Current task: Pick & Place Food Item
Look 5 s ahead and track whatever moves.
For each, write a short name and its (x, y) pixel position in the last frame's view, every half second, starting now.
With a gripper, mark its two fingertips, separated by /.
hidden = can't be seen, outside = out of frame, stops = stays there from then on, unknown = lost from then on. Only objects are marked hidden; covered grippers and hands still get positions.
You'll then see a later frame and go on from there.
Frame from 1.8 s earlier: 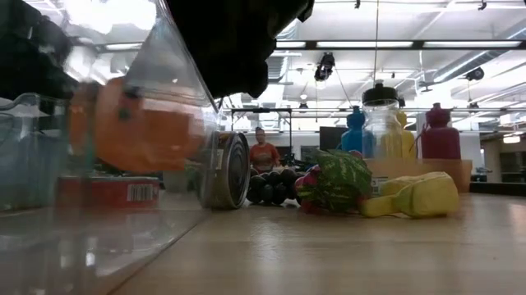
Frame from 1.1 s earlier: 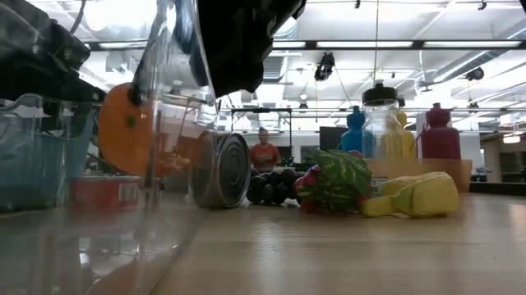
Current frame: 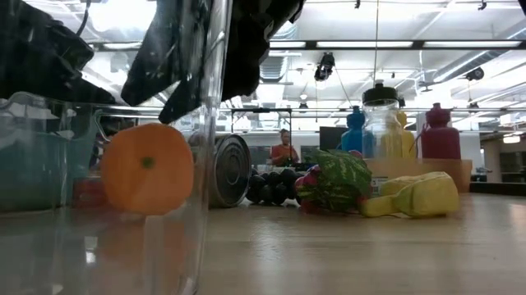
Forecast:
robot's right gripper: (137, 91)/(169, 114) (117, 23)/(152, 54) outside/(192, 4) (231, 43)/(242, 52) (302, 93)/(301, 97) (312, 77)/(298, 78) (320, 114)/(307, 113) (318, 135)/(302, 132) (323, 162)/(307, 155) (321, 171)/(307, 163) (321, 175)/(310, 168)

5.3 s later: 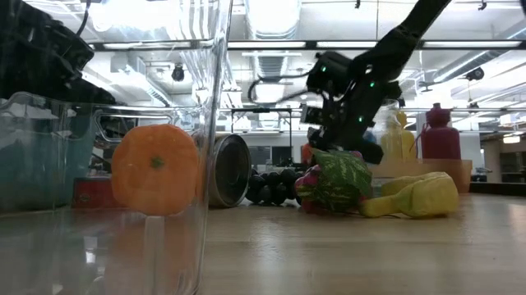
brown kiwi: hidden hidden hidden hidden hidden hidden hidden (293, 158) (259, 76) (224, 16) (182, 40)
robot's right gripper: (319, 191)/(308, 182) (316, 194)/(306, 187) (320, 193)/(314, 188) (319, 193)/(316, 189) (318, 192)/(317, 189) (317, 191)/(316, 189) (316, 191)/(315, 188) (286, 164)/(286, 163) (241, 74)/(237, 82) outside outside

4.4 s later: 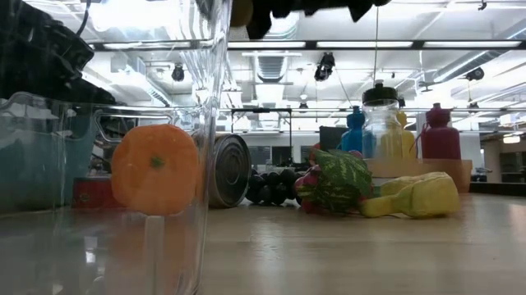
brown kiwi: (233, 11) (190, 36) (148, 60) (105, 85) (95, 77) (97, 79) (58, 140) (27, 189) stops
robot's right gripper: outside outside (96, 30)/(120, 57) (67, 56)/(95, 85) (51, 41)/(83, 83) (49, 44)/(87, 92) (38, 32)/(92, 98) (49, 28)/(95, 78) outside/(141, 26) (213, 18)/(229, 40) (305, 88)/(304, 89)

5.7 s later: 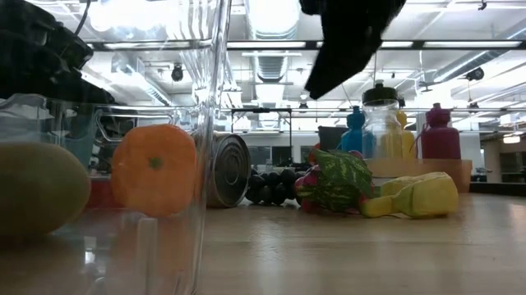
red grapes with leaves: (332, 183) (332, 183) (332, 183) (332, 183) (332, 183) (330, 183) (326, 183) (323, 183) stops
yellow toy vegetable: (411, 195) (411, 195) (411, 195) (411, 195) (411, 195) (403, 195) (389, 196) (375, 197) (372, 197) (370, 196) (368, 195)
robot's right gripper: (310, 87)/(314, 95) (316, 14)/(327, 50) (382, 7)/(377, 51) (405, 62)/(392, 107) (369, 99)/(367, 151) (367, 118)/(371, 168) (343, 114)/(349, 166) (328, 134)/(335, 181) (328, 135)/(336, 181) (330, 144)/(336, 178) (331, 152)/(333, 169)

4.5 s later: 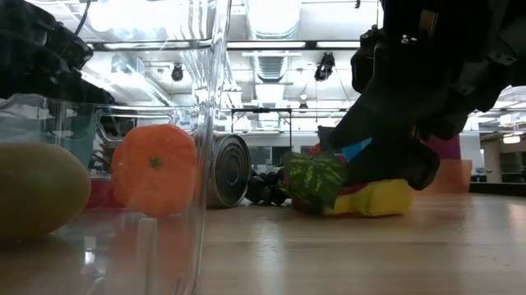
red grapes with leaves: (322, 184) (321, 183) (321, 182) (323, 177) (328, 167) (325, 159) (318, 151) (312, 144) (308, 144) (301, 151) (283, 173)
robot's right gripper: (330, 144)/(336, 178) (331, 152)/(333, 169) (329, 161)/(329, 161) (327, 151)/(327, 151) (320, 114)/(320, 114) (312, 90)/(312, 91) (301, 70)/(301, 70) (298, 67)/(298, 67) (304, 62)/(304, 62) (313, 81)/(313, 81) (339, 123)/(338, 123)

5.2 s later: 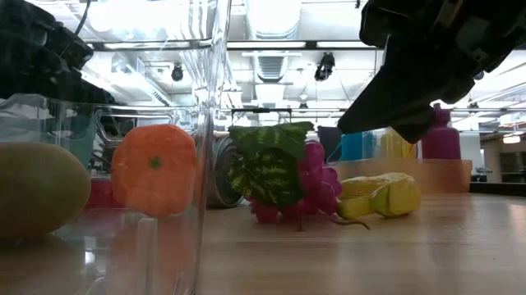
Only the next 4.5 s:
red grapes with leaves: (284, 175) (284, 175) (284, 175) (284, 175) (294, 180) (305, 186) (315, 192) (321, 193) stops
robot's right gripper: (341, 126)/(341, 126) (328, 98)/(328, 99) (318, 41)/(317, 68) (285, 72)/(288, 117) (274, 83)/(278, 127) (276, 125)/(281, 166) (318, 151)/(313, 179) (336, 178)/(327, 197) (342, 185)/(331, 202) (343, 188)/(333, 204)

